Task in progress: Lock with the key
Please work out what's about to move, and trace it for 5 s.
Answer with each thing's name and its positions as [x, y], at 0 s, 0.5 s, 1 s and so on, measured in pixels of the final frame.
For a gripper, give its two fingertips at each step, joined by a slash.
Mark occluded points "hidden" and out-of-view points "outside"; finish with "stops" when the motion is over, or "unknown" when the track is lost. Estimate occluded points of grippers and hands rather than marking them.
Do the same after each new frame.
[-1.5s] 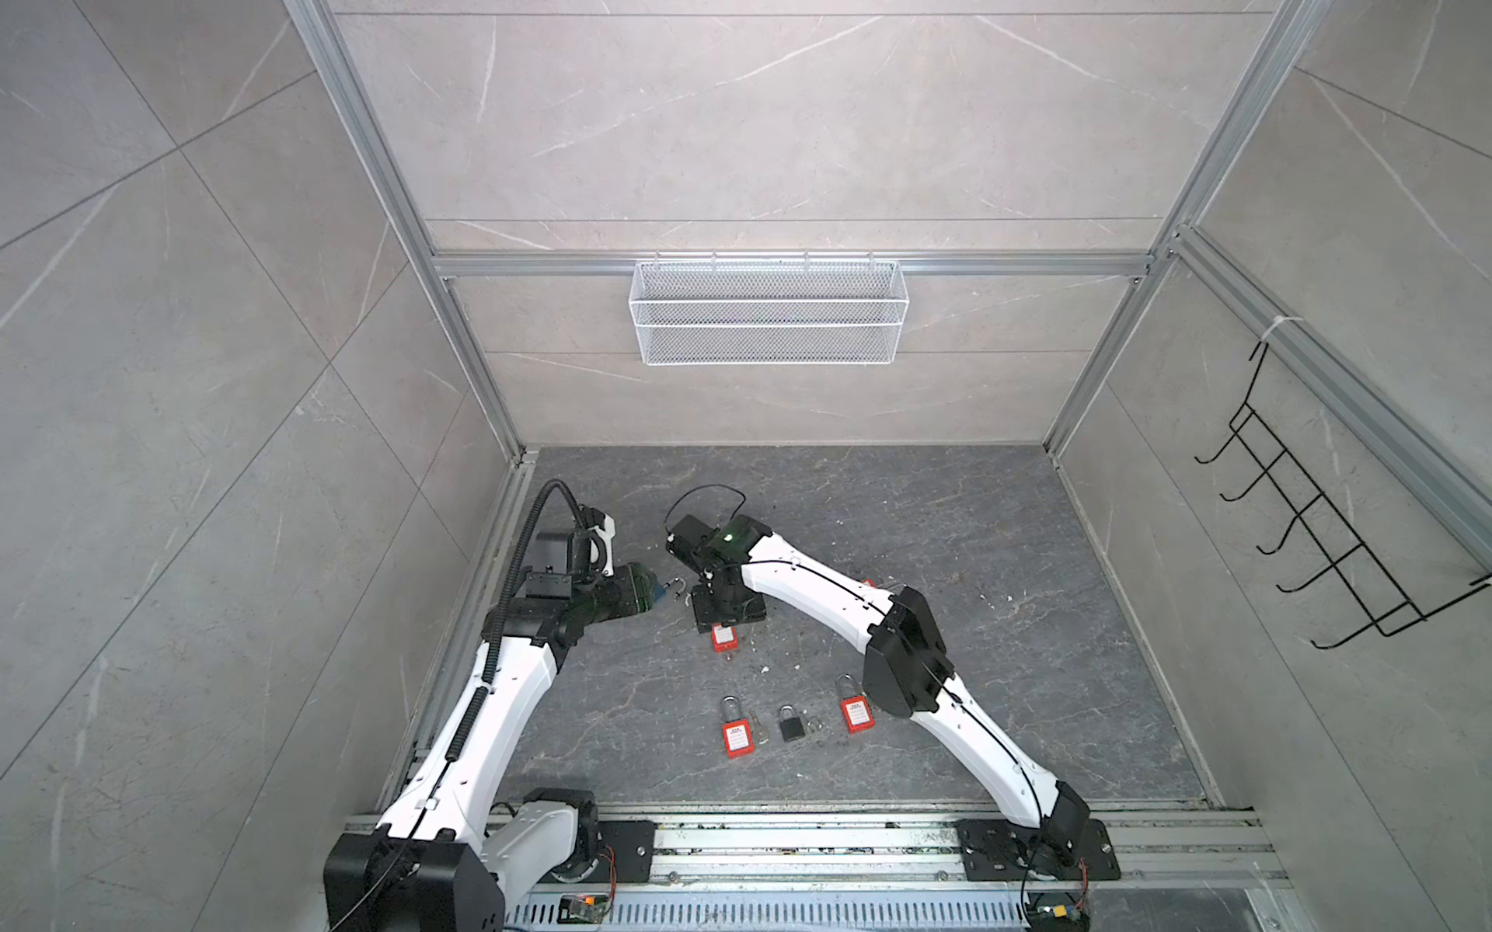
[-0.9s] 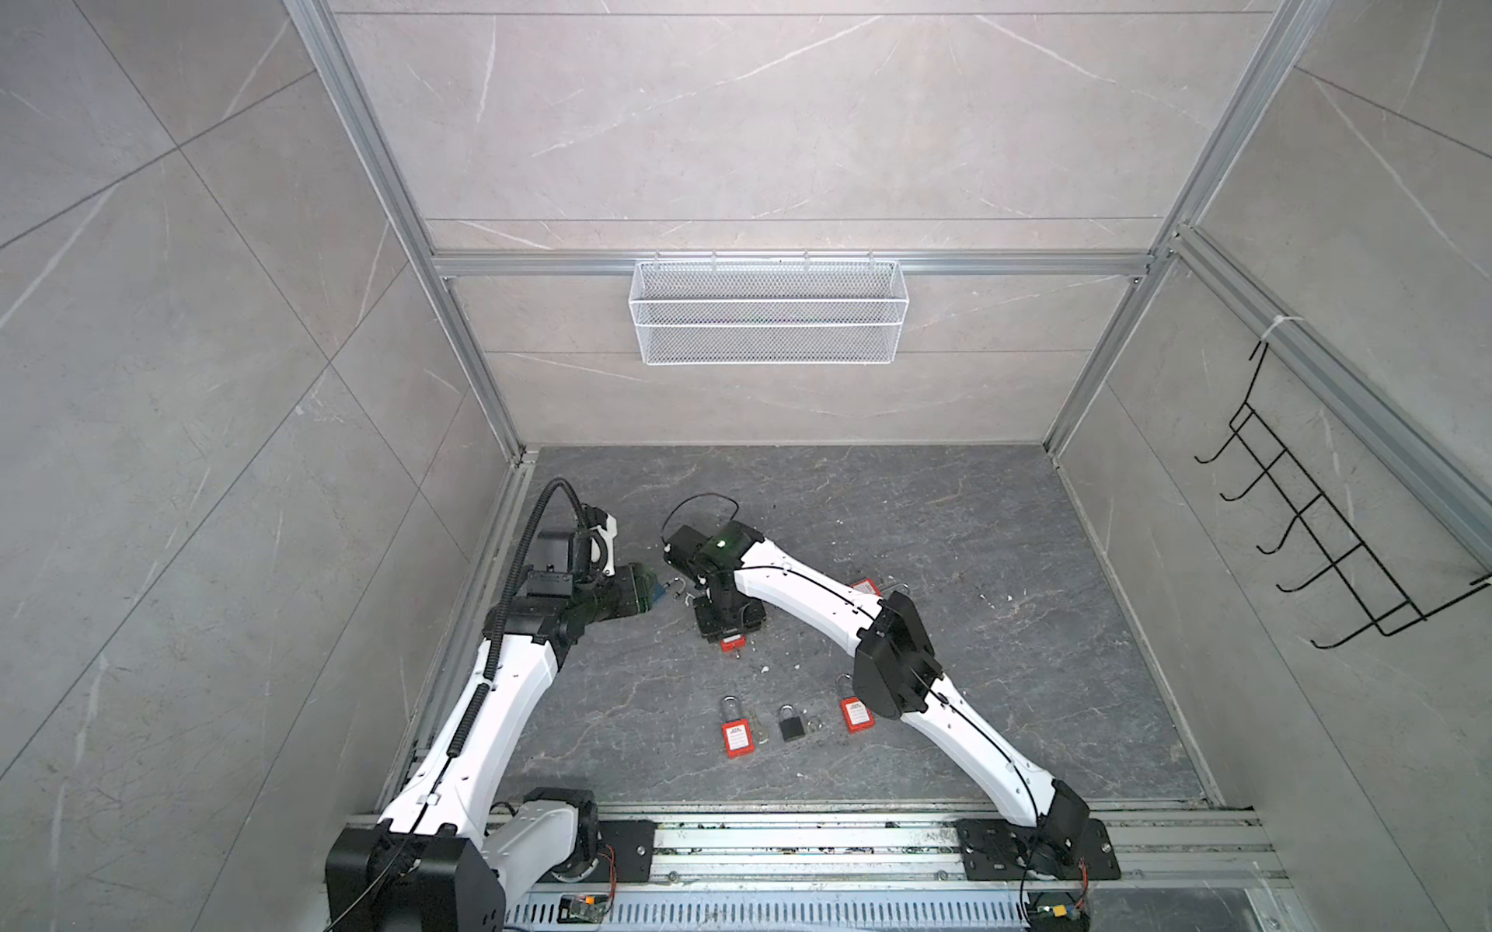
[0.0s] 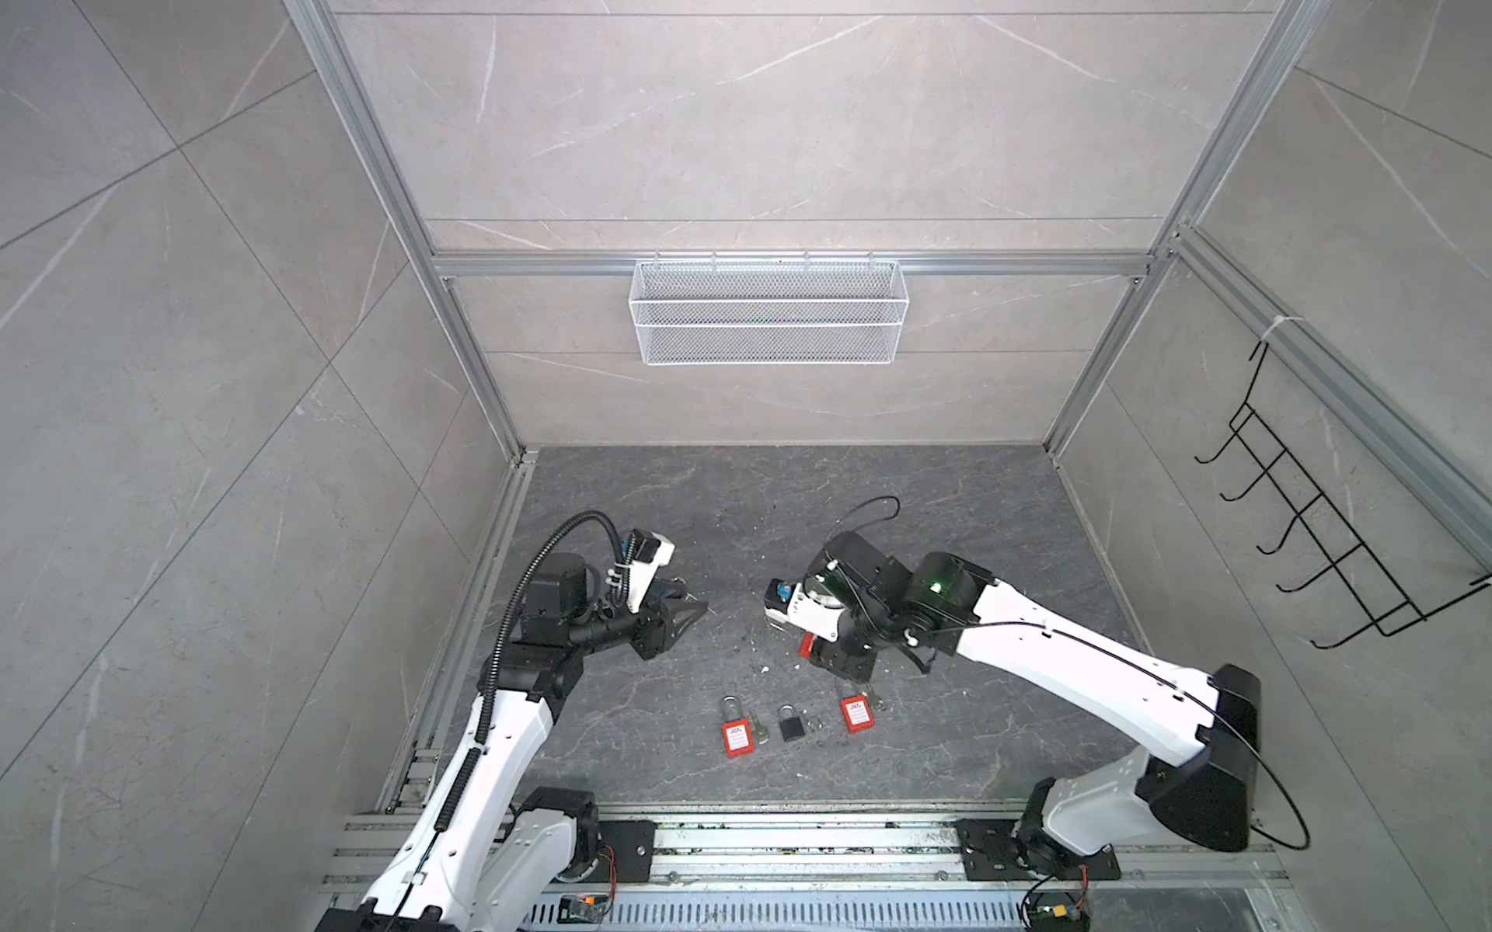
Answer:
red padlock with white label: [804, 645] [812, 659] [818, 671] [819, 669] [827, 672] [836, 679] stops
robot's left gripper: [688, 590]/[706, 607] [768, 632]/[773, 664] [783, 647]/[784, 662] [786, 657]/[787, 658] [794, 663]/[794, 664] [802, 676]/[802, 678] [816, 683]/[816, 685] [818, 688]/[818, 690] [815, 677]/[815, 679] stops
robot's right gripper: [816, 660]/[824, 635] [839, 685]/[840, 656] [833, 687]/[833, 658] [834, 688]/[834, 642] [843, 685]/[843, 656] [848, 694]/[847, 679] [859, 702]/[858, 687] [849, 706]/[848, 691] [837, 701]/[837, 663] [881, 719]/[882, 679] [864, 706]/[865, 680]

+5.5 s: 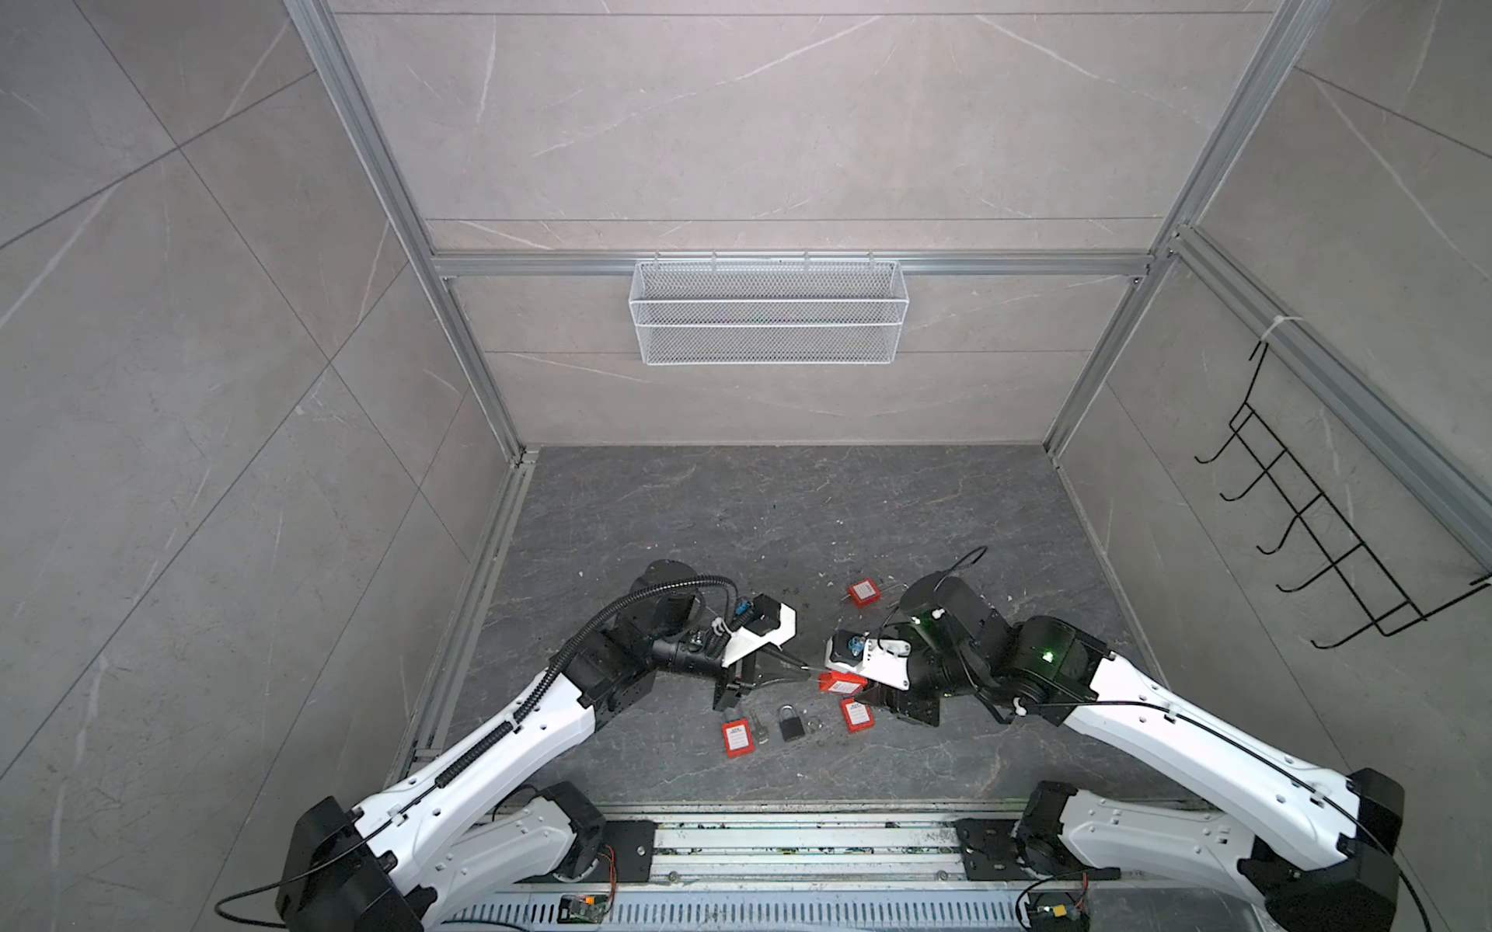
red padlock with white label: [837, 680] [836, 688] [837, 688] [835, 685] [837, 692] [831, 698] [820, 693] [789, 655] [732, 680] [720, 671] [721, 668]
robot's left gripper: [808, 673]/[808, 675] [808, 677]/[808, 679] [809, 680]/[809, 682] [809, 675]/[809, 676] [808, 684]/[808, 685] [805, 688]/[805, 689] [793, 679]/[793, 681] [765, 642]/[765, 644] [716, 670]/[716, 671] [712, 654]/[712, 655] [717, 658]/[717, 659]
robot's right gripper: [859, 698]/[862, 669] [875, 722]/[875, 690] [868, 710]/[868, 692] [863, 694]/[865, 677] [872, 708]/[872, 684] [865, 709]/[864, 705] [855, 706]/[855, 705] [877, 708]/[877, 707] [871, 688]/[871, 687] [861, 682]/[861, 682] [853, 686]/[854, 685]

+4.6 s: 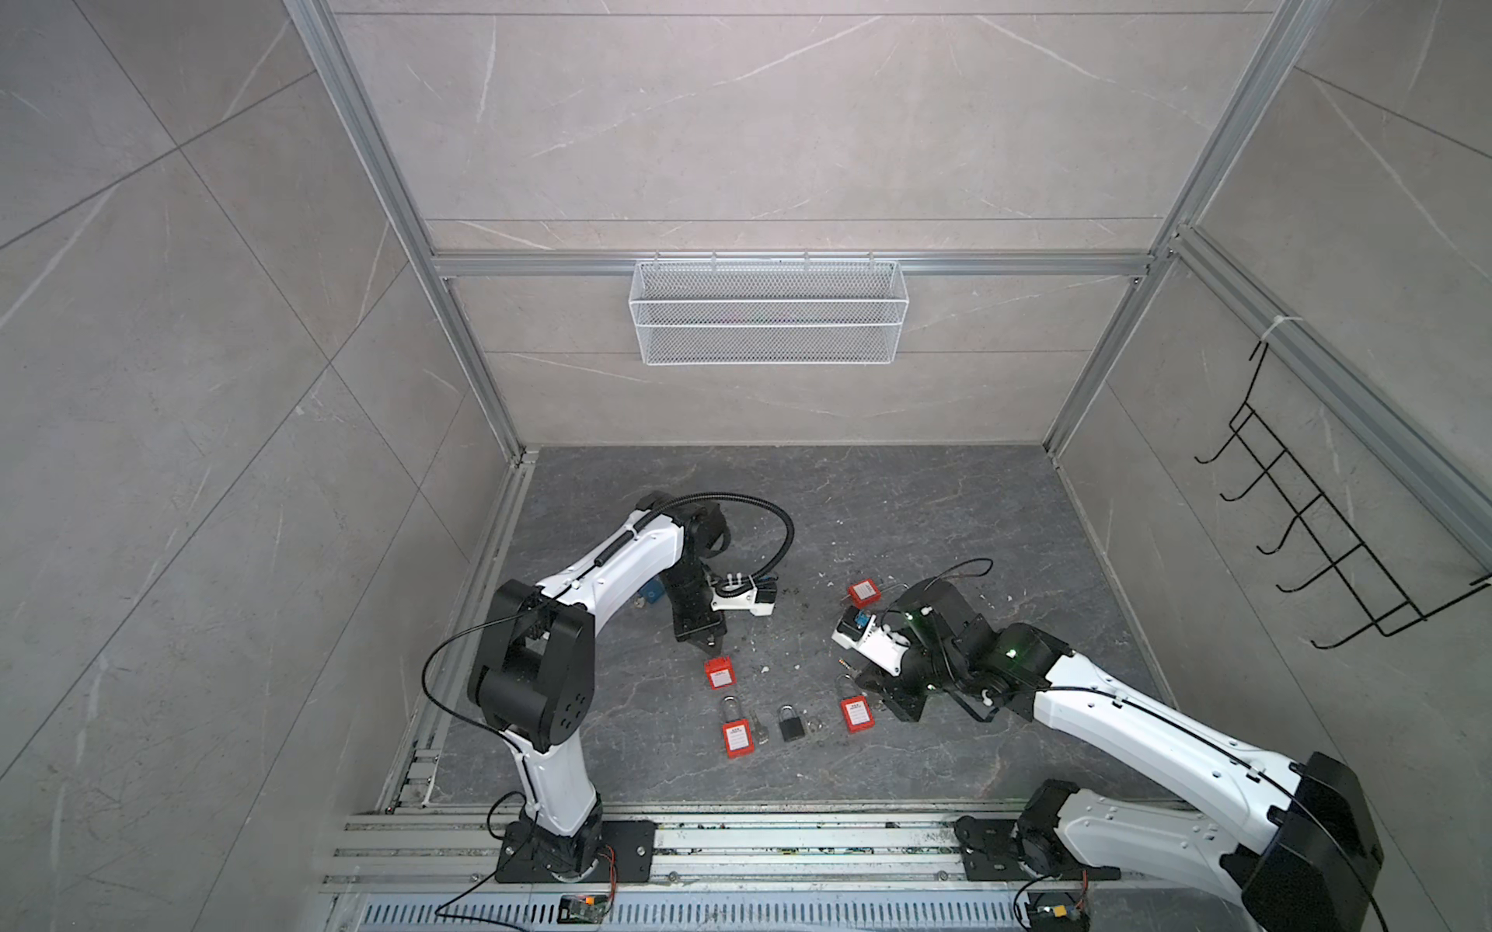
robot's left gripper: [714, 653]/[715, 654] [717, 658]/[717, 659] [716, 640]/[717, 647] [712, 620]/[715, 630] [695, 580]/[705, 590] [679, 593]/[695, 607] [686, 599]/[701, 613] [691, 600]/[707, 613] [690, 587]/[710, 593] [664, 558]/[716, 566] [662, 544]/[715, 558]
robot's right gripper: [859, 682]/[859, 682] [852, 685]/[853, 684] [839, 682]/[840, 681] [805, 682]/[806, 682] [761, 660]/[761, 660] [744, 667]/[744, 667] [743, 673]/[743, 673] [744, 666]/[761, 661] [785, 599]/[832, 599] [834, 569]/[883, 596] [835, 575]/[878, 608]

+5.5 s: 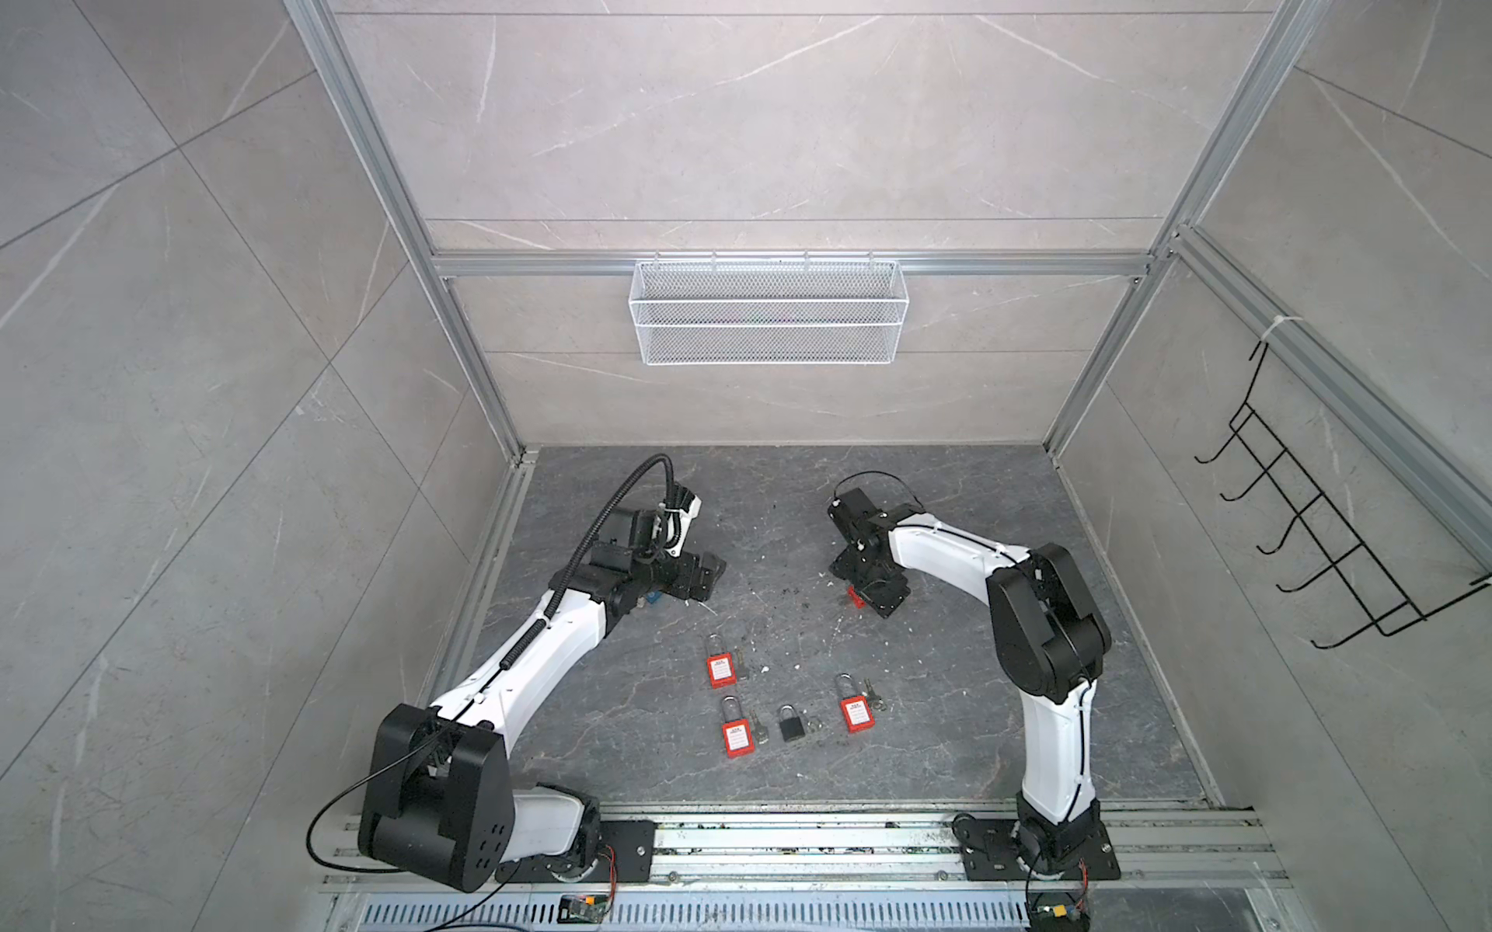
red padlock with white label: [865, 594] [865, 598] [869, 601] [870, 605] hidden hidden hidden [813, 624] [809, 651] stops
robot's left gripper: [676, 550]/[723, 566] [685, 560]/[722, 574] [692, 571]/[717, 579] [694, 569]/[713, 575] [693, 573]/[710, 577] [693, 573]/[712, 577] [696, 580]/[715, 588] [740, 595]/[752, 627] [769, 619]/[774, 645] [775, 636]/[776, 643] [778, 651]/[778, 653]
robot's right gripper: [848, 579]/[882, 607] [854, 588]/[881, 607] [860, 598]/[884, 606] [859, 603]/[880, 605] [810, 645]/[828, 635] [807, 649]/[827, 638] [806, 640]/[822, 627] [820, 645]/[825, 621] [816, 672]/[818, 646] [818, 679]/[819, 653] [821, 681]/[822, 639]

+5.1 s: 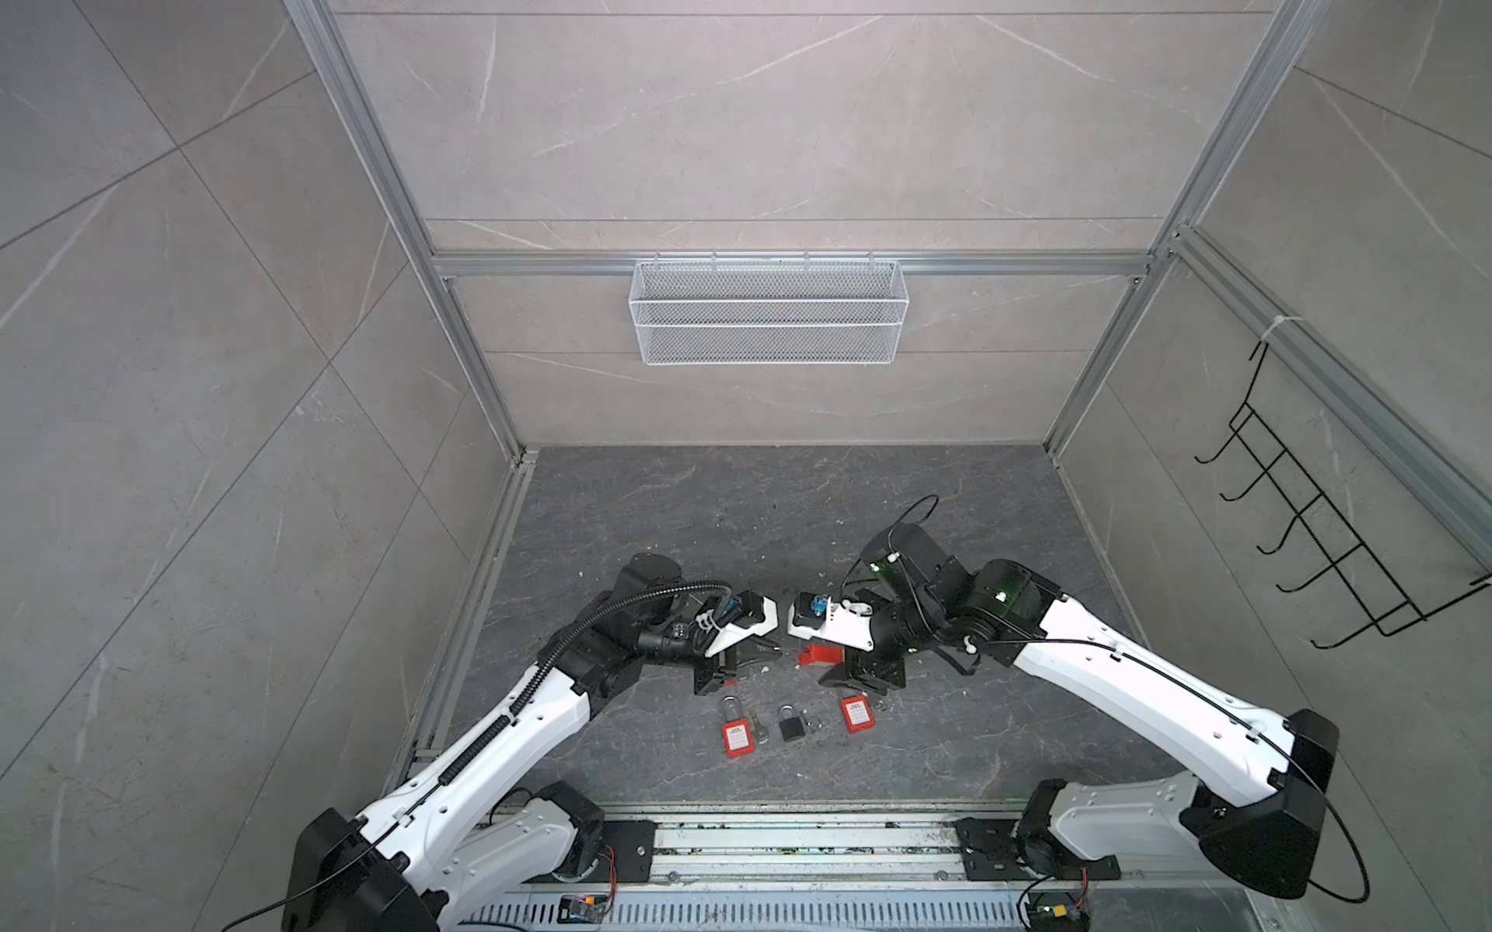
red padlock with white label: [816, 652] [823, 676] [828, 678] [830, 678] [830, 678] [832, 678] [826, 676] [818, 673] stops
robot's left gripper: [779, 652]/[779, 654] [789, 672]/[789, 674] [790, 670]/[790, 672] [796, 668]/[796, 671] [806, 672]/[806, 675] [812, 671]/[812, 673] [799, 670]/[799, 672] stops
robot's right gripper: [824, 682]/[824, 639] [836, 687]/[836, 661] [843, 696]/[843, 676] [845, 692]/[845, 678] [840, 693]/[840, 679] [842, 693]/[843, 679] [833, 688]/[834, 658] [862, 700]/[863, 666] [850, 699]/[851, 674] stops

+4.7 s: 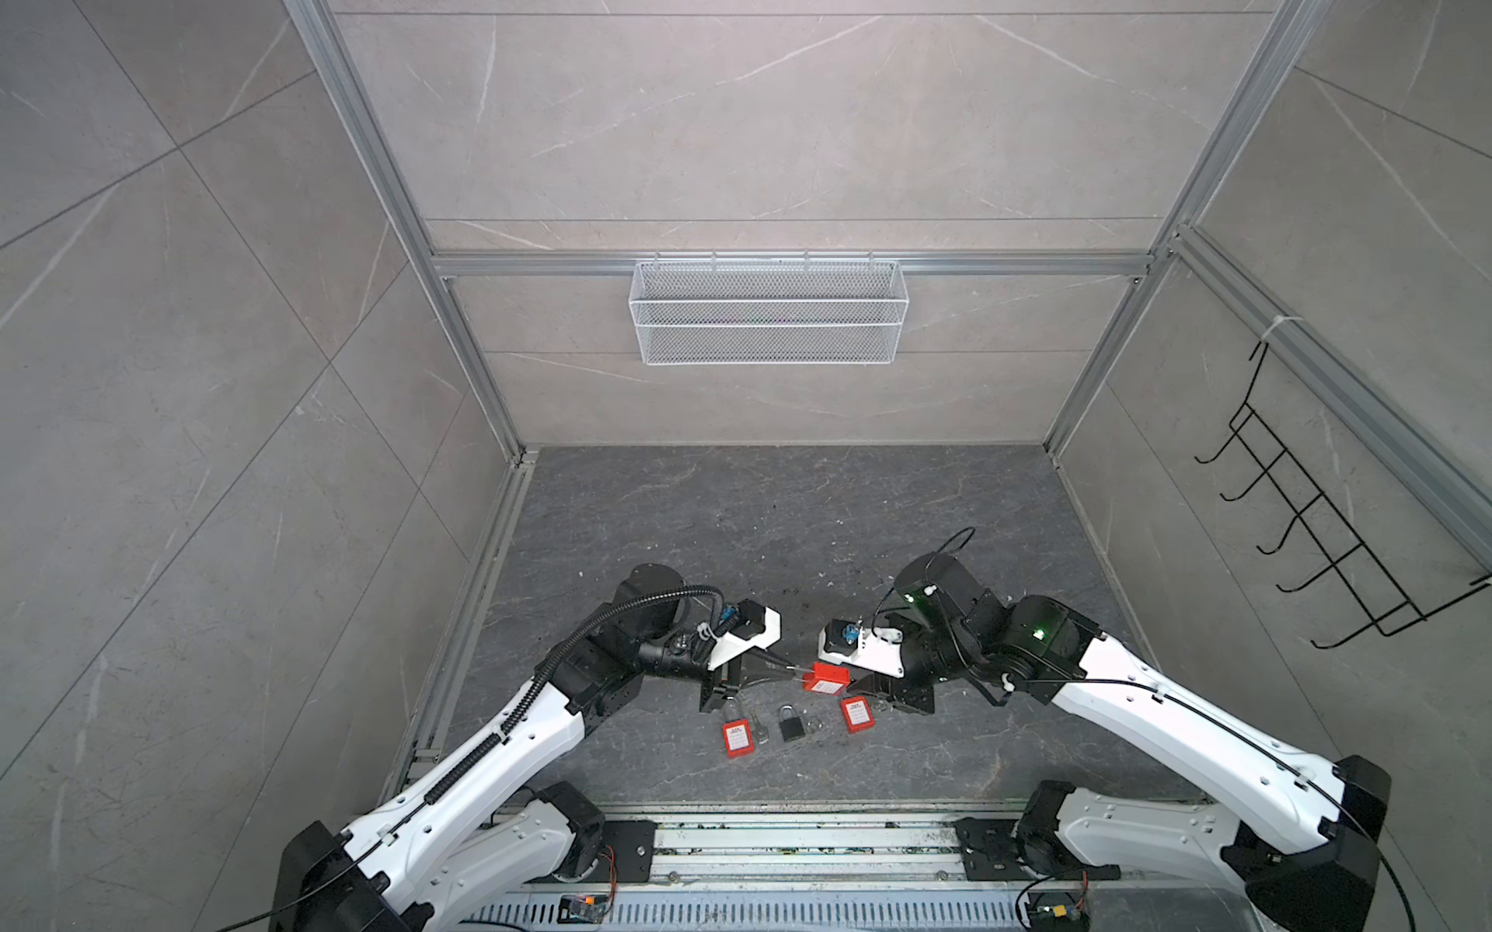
red padlock with white label: [823, 676] [812, 664] [801, 652] [788, 643] [770, 645] [773, 655] stops
robot's left gripper: [792, 671]/[792, 673] [790, 669]/[790, 671] [777, 657]/[777, 659] [763, 625]/[763, 627] [753, 631]/[753, 632] [764, 633]/[764, 634] [771, 646]/[771, 647] [769, 635]/[771, 644] [771, 614]/[776, 632] [703, 531]/[717, 543] [659, 545]/[682, 553]
robot's right gripper: [851, 690]/[851, 667] [848, 687]/[848, 687] [841, 681]/[841, 680] [877, 694]/[877, 693] [886, 683]/[886, 682] [881, 681]/[881, 681] [873, 678]/[873, 677] [862, 672]/[862, 672] [848, 678]/[848, 677] [815, 668]/[816, 668] [800, 659]/[801, 659]

